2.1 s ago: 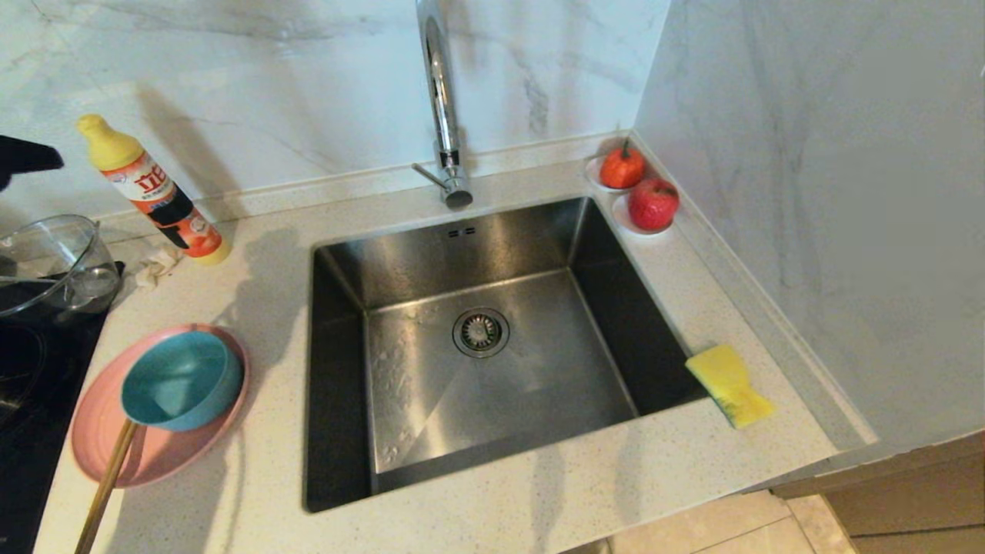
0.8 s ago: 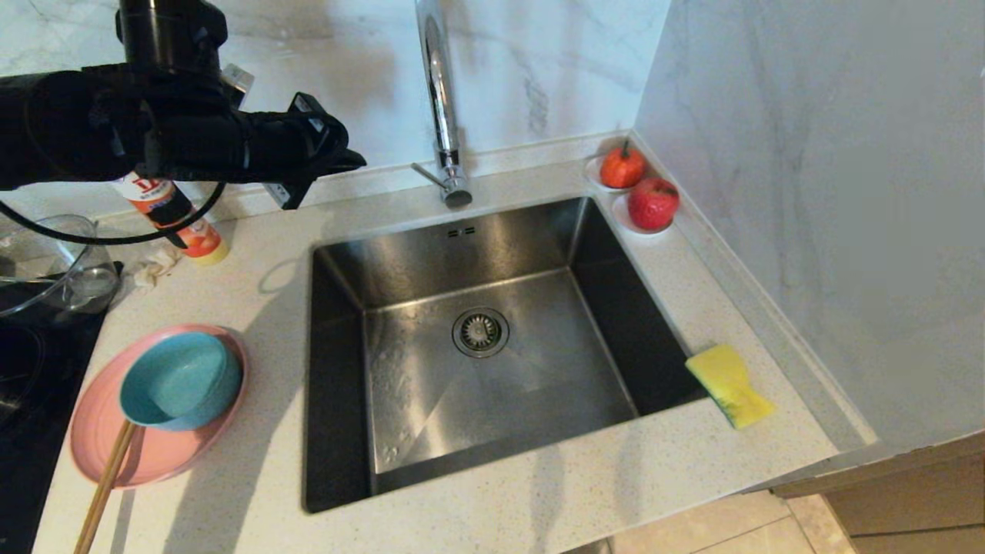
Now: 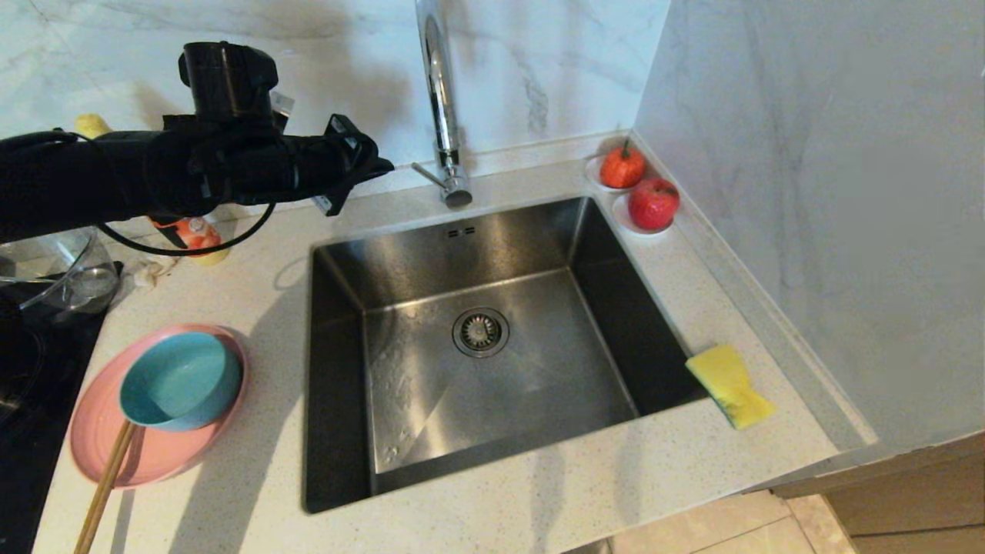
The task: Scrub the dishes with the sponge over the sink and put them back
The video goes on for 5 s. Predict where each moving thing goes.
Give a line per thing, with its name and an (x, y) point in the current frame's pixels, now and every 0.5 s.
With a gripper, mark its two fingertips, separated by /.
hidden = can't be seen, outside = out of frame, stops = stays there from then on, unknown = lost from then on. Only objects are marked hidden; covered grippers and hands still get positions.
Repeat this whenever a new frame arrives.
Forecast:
robot's left gripper: (388, 165)/(388, 164) (403, 166)/(404, 166) (411, 167)/(412, 167) (413, 170)/(413, 169) (399, 155)/(400, 154) (397, 153)/(398, 152) (403, 158)/(403, 157) (413, 161)/(414, 161) (417, 166)/(417, 165) stops

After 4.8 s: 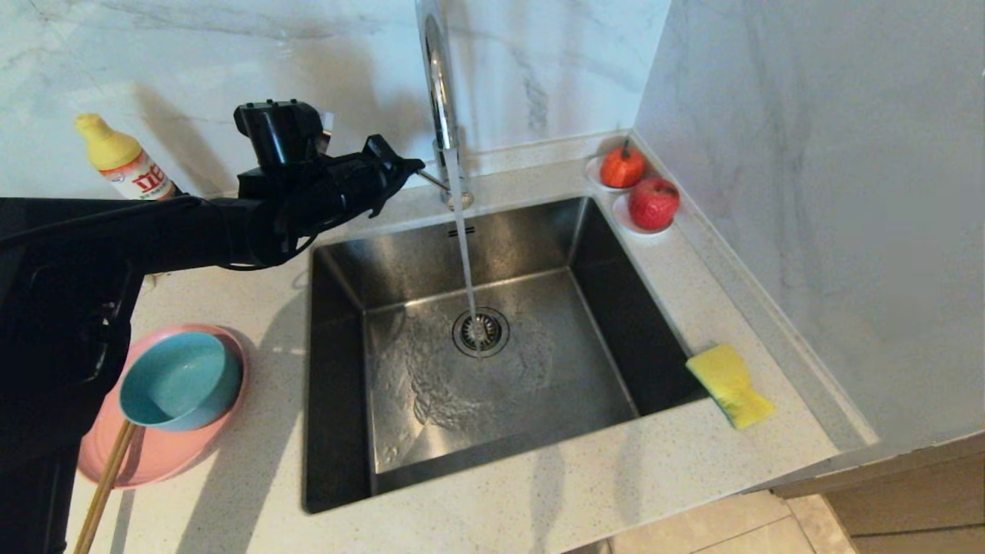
robot's left gripper: (420, 163)/(420, 162) (429, 164)/(429, 164) (438, 178)/(438, 177) (417, 155)/(417, 155) (361, 120)/(361, 120) (240, 52)/(241, 52) outside outside outside outside outside

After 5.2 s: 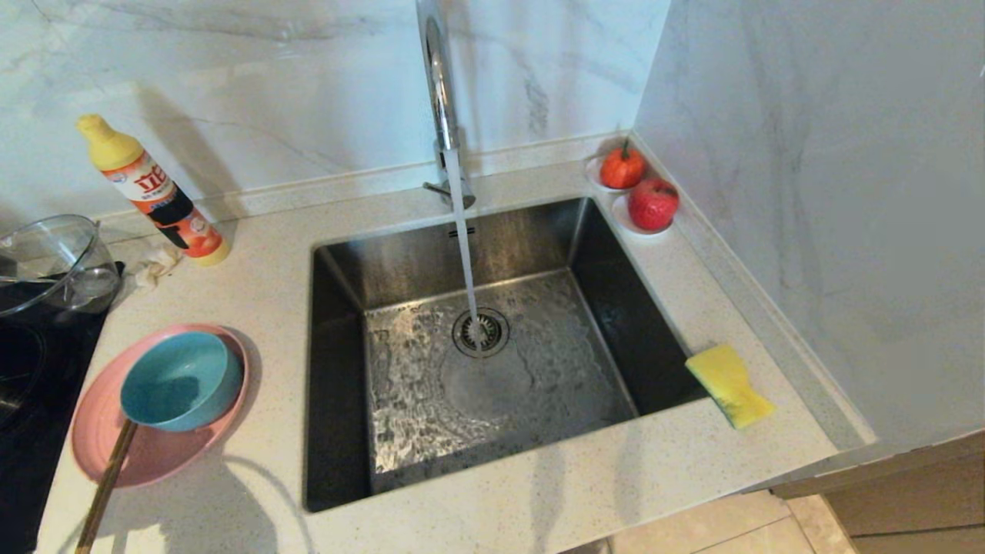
pair of wooden chopsticks: (112, 469) (112, 469) (112, 469) (112, 469) (112, 469) (112, 469) (111, 466) (108, 461) (89, 443) hidden hidden
robot's left gripper: (22, 539)/(30, 538) (17, 542)/(93, 521) outside/(121, 534) outside/(154, 538) outside/(162, 519) (67, 548)/(165, 507) (91, 542)/(144, 519) (114, 535)/(123, 531) (102, 515)/(111, 511) (21, 466)/(32, 463) (10, 343)/(18, 341)

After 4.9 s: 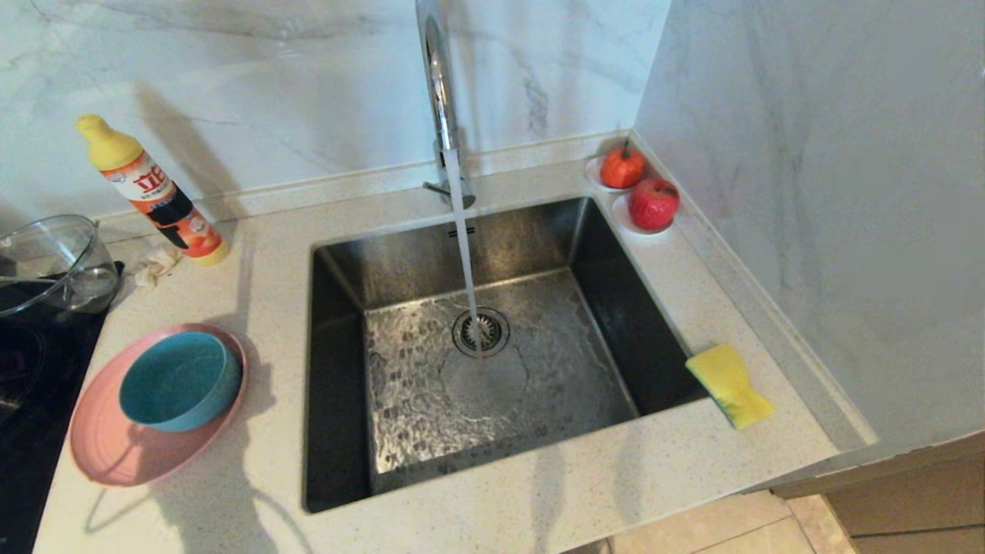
pair of wooden chopsticks: hidden (68, 153) (276, 177) (380, 233) (424, 276) (440, 292) (440, 299) (443, 304) (447, 309) (436, 312) (415, 315)
robot's left gripper: (6, 361)/(15, 358) (138, 262)/(143, 260) (303, 261)/(309, 261) (378, 306)/(385, 307) (427, 345)/(432, 346) (435, 354)/(440, 355) (436, 361)/(442, 363) (438, 370)/(444, 372) (445, 365)/(451, 366) (447, 357)/(453, 359) (429, 375)/(436, 376)

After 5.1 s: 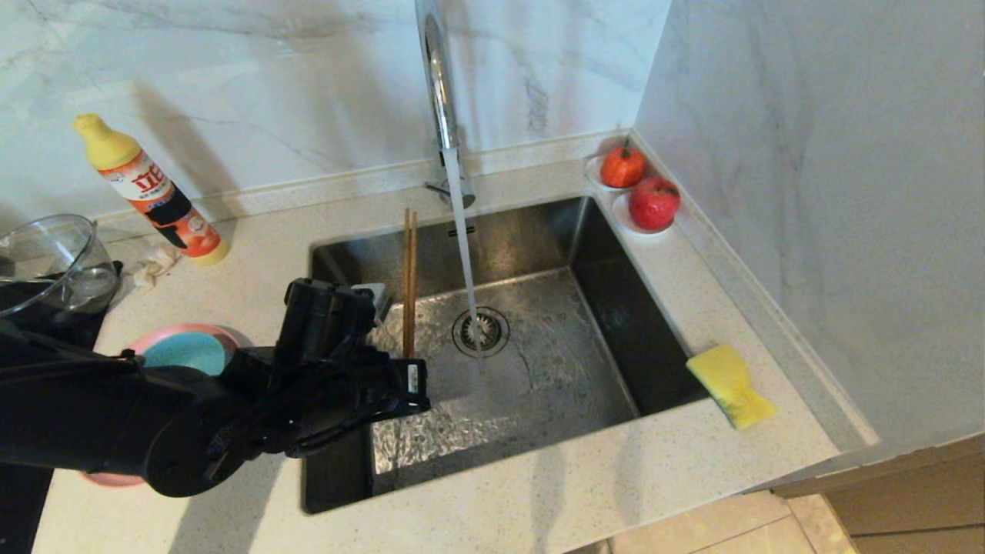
pair of wooden chopsticks: (409, 315) (346, 277) (265, 214) (206, 174) (152, 132) (89, 89) hidden hidden hidden hidden hidden
robot's left gripper: (415, 373)/(421, 373) (362, 337)/(370, 336) (298, 283)/(307, 281) (266, 273)/(275, 271) (226, 236)/(236, 235) (130, 152)/(142, 150) outside outside outside outside outside/(4, 274)

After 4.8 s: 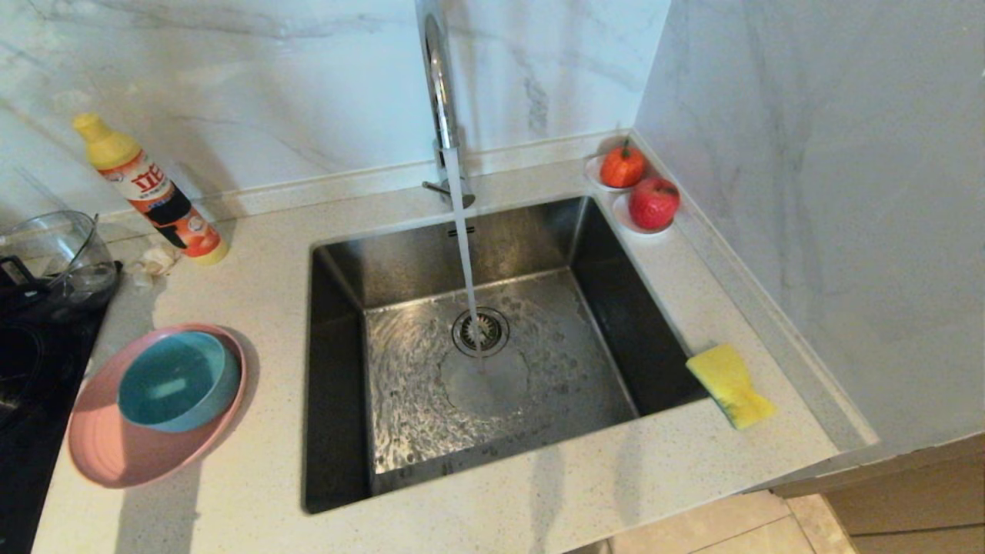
pair of wooden chopsticks: hidden hidden hidden (2, 231) (6, 231) (12, 240) (18, 255) stops
robot's left gripper: outside outside outside outside (24, 250)/(32, 247) (3, 248)/(45, 231) outside/(18, 175) outside outside outside outside

